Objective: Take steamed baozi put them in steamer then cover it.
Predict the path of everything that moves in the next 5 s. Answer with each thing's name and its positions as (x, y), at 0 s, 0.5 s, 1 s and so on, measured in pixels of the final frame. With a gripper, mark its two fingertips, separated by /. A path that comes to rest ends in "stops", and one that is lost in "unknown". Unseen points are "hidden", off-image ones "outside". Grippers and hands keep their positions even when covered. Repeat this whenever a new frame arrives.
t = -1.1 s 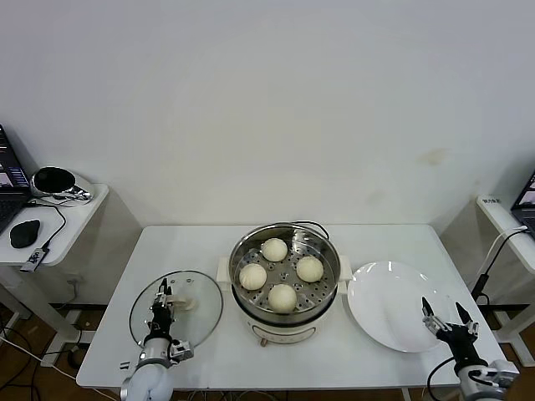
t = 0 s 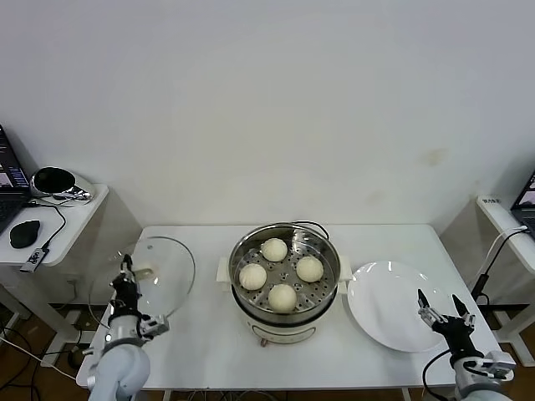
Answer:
glass lid with cream handle: (142, 283) (170, 259) (223, 244) (284, 256) (284, 261) (284, 265) stops
robot's left gripper: (133, 257)/(135, 259) (133, 224)/(134, 227) (205, 210)/(206, 212) (274, 219)/(275, 222) (291, 227)/(291, 230) (284, 229)/(284, 231) (280, 232)/(281, 235) (280, 235)/(280, 237) (282, 234)/(282, 239) (284, 228)/(287, 249) (282, 230)/(288, 256)
robot's right gripper: (457, 298)/(425, 292) (453, 298)/(420, 291) (451, 297)/(418, 290) (449, 298)/(417, 291) (448, 299)/(416, 292) (446, 300)/(414, 294) (444, 301)/(412, 294) stops

